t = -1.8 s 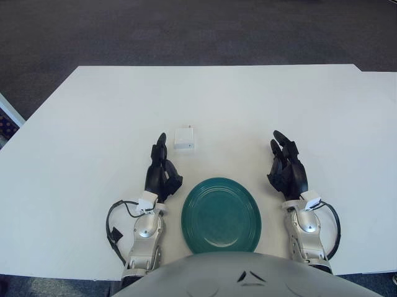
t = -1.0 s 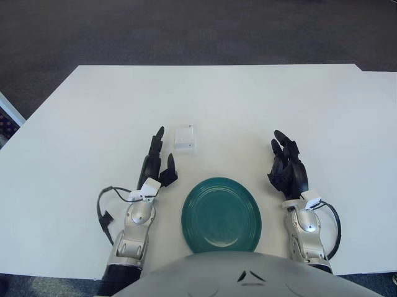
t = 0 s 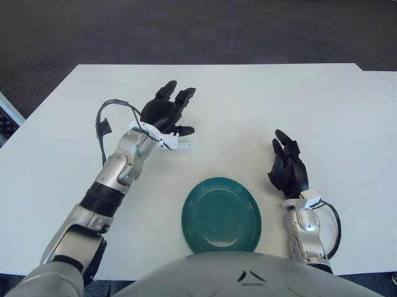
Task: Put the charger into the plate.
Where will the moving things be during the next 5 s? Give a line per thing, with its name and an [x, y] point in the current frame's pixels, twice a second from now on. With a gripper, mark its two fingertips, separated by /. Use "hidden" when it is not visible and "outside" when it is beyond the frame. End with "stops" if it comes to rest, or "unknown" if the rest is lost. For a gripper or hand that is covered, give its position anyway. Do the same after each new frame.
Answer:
white charger: [184, 138] [184, 138] [184, 138] [184, 138] [184, 138] [185, 138] [187, 138] [189, 138] [191, 138] stops
left gripper: [194, 130]/[195, 89] [197, 135]/[201, 97] [199, 141]/[206, 106] [197, 149]/[204, 119] [195, 152]/[201, 123] [196, 152]/[200, 125] [197, 152]/[201, 125] [199, 151]/[201, 126] [202, 152]/[204, 126] [204, 153]/[206, 127] [205, 153]/[207, 128]

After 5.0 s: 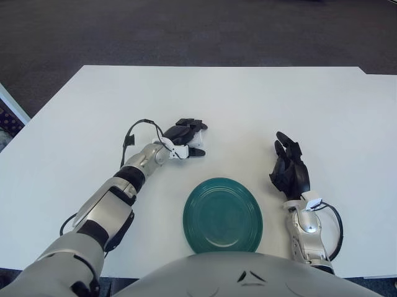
white charger: [194, 139] [194, 138] [194, 133] [194, 133] [194, 134] [195, 135] [192, 128] [190, 121] [194, 123] [201, 138] [209, 163]
left gripper: [205, 153]/[207, 128] [205, 153]/[207, 129] [207, 142]/[208, 125] [206, 142]/[210, 125] [206, 142]/[211, 125] [206, 144]/[211, 127] [203, 139]/[210, 124] [201, 133]/[209, 121] [205, 136]/[215, 124] [212, 153]/[226, 143] [218, 184]/[237, 177]
right gripper: [280, 158]/[277, 132] [280, 159]/[277, 133] [281, 160]/[278, 134] [285, 161]/[282, 135] [286, 161]/[283, 135] stops

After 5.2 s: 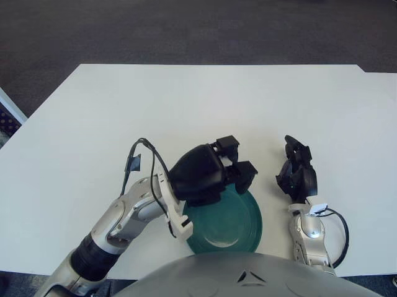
white charger: [212, 175] [212, 187] [212, 198] [213, 200] [218, 206] [227, 213] [236, 221] [217, 225] [207, 226] stops
left gripper: [219, 199]/[241, 193] [217, 212]/[239, 207] [215, 226]/[238, 222] [214, 228]/[237, 224] [219, 230]/[245, 214] [228, 233]/[258, 197] [236, 236]/[272, 180] [237, 240]/[275, 172] [233, 228]/[268, 157] [192, 165]/[194, 126] [127, 155]/[136, 139]
right gripper: [288, 161]/[286, 135] [286, 161]/[284, 136] [285, 162]/[282, 136] [286, 161]/[284, 136] [280, 161]/[277, 136] [270, 162]/[266, 137] [260, 163]/[255, 138] [257, 164]/[251, 138] [259, 161]/[252, 134] [264, 155]/[262, 127] [265, 155]/[261, 129]

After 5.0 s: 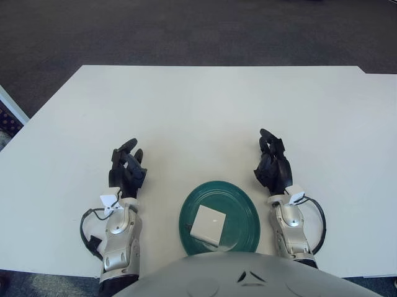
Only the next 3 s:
left gripper: [127, 155]/[136, 139] [122, 160]/[121, 142] [123, 163]/[123, 143] [139, 167]/[145, 141] [148, 169]/[156, 144] [159, 169]/[171, 149] [162, 167]/[172, 149]

